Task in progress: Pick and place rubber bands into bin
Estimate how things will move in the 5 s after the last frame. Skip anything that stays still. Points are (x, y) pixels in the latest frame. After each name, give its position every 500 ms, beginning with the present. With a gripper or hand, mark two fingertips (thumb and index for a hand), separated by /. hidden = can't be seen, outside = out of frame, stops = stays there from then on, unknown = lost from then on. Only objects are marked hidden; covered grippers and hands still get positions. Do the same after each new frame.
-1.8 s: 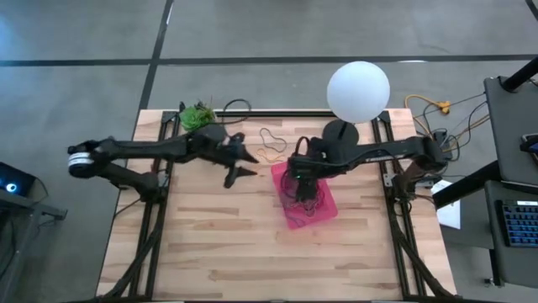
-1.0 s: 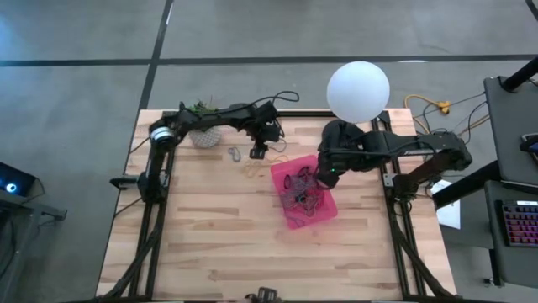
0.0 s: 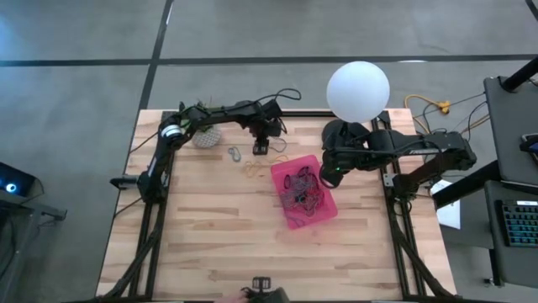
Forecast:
blue-grey rubber band: (235, 154) hidden (235, 154) (235, 154) (235, 154) hidden hidden hidden (296, 180) (298, 182) (299, 183)
robot's left gripper: (268, 136)/(268, 142) (232, 150)/(233, 156) (232, 146)/(231, 153) (234, 155)/(233, 161) (238, 160)/(237, 166) (237, 165)/(237, 166) (256, 152)/(256, 152) (286, 150)/(286, 150) (295, 175)/(295, 175) (276, 164)/(273, 172) (252, 168)/(249, 176)
robot's right gripper: (329, 156)/(335, 146) (329, 154)/(335, 144) (332, 144)/(337, 134) (333, 141)/(339, 131) (333, 141)/(339, 131) (333, 141)/(339, 131) (333, 141)/(339, 131) (333, 141)/(339, 131) (334, 141)/(340, 131) (336, 145)/(341, 135) (337, 144)/(341, 134)

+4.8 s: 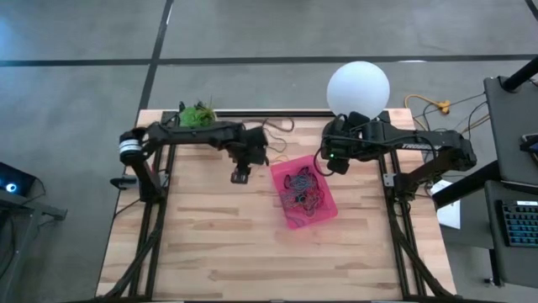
yellow rubber band: (251, 168) hidden hidden hidden hidden (295, 163) (300, 176) (305, 177) stops
robot's left gripper: (252, 162)/(251, 170) (254, 169)/(251, 177) (252, 174)/(250, 180) (246, 186)/(246, 186) (267, 163)/(267, 163) (296, 163)/(296, 163) (294, 162)/(292, 170) (266, 153)/(262, 160) (271, 157)/(269, 163) (272, 156)/(270, 161) (267, 152)/(265, 158)

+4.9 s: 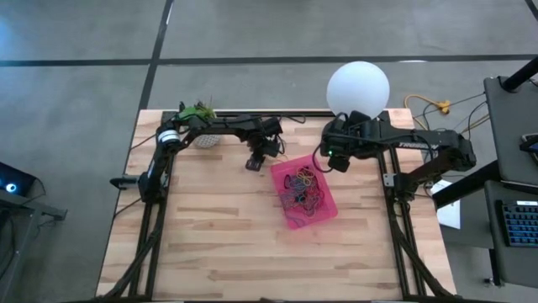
orange rubber band: (272, 157) (272, 157) (272, 157) (272, 157) (273, 156) (274, 156) (274, 156) hidden hidden hidden (297, 163)
robot's left gripper: (266, 153)/(264, 159) (269, 154)/(266, 159) (268, 156)/(266, 160) (266, 155)/(266, 156) (261, 153)/(261, 153) (262, 136)/(262, 136) (259, 146)/(258, 152) (259, 143)/(260, 150) (260, 150)/(260, 154) (266, 165)/(266, 165) (284, 147)/(284, 147)

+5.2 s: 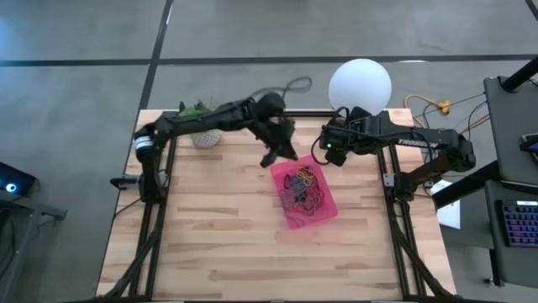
orange rubber band: (297, 163) (293, 185) stops
robot's left gripper: (297, 156)/(297, 156) (292, 153)/(291, 159) (272, 129)/(271, 135) (263, 121)/(264, 125) (263, 128)/(263, 132) (262, 133)/(262, 133) (268, 144)/(268, 144) (271, 132)/(271, 132) (265, 135)/(264, 142) (261, 135)/(260, 141) (259, 139)/(258, 143)

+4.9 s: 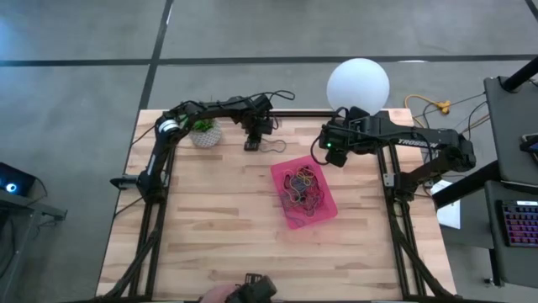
dark grey rubber band: (272, 145) (271, 145) (267, 147) (267, 147) (267, 147) (267, 148) (266, 150) (266, 154) stops
human hand: (240, 297)/(237, 286) (239, 300)/(235, 290) (234, 301)/(228, 297) outside outside outside outside outside outside outside outside
robot's left gripper: (260, 137)/(259, 142) (256, 144)/(256, 144) (251, 149)/(251, 149) (257, 152)/(257, 152) (257, 152)/(257, 154) (258, 151)/(257, 154) (252, 161)/(252, 161) (261, 167)/(261, 167) (260, 150)/(260, 152) (259, 153)/(259, 157) (256, 158)/(256, 159)

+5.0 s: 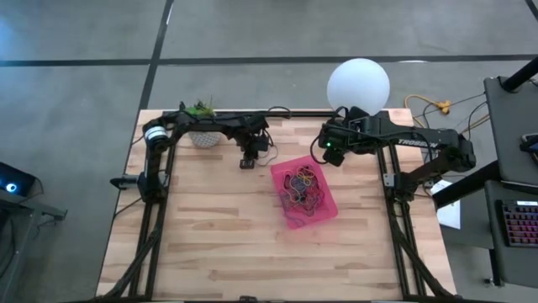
dark grey rubber band: (266, 156) (266, 156) (266, 157) (265, 158) (264, 159) (264, 161) (263, 165) (261, 173) stops
robot's left gripper: (256, 158)/(256, 159) (256, 163)/(256, 163) (258, 166)/(258, 166) (257, 161)/(256, 164) (257, 165)/(256, 170) (256, 171)/(256, 175) (256, 182)/(256, 182) (264, 166)/(264, 166) (263, 162)/(262, 166) (265, 162)/(263, 168) (260, 170)/(260, 170)

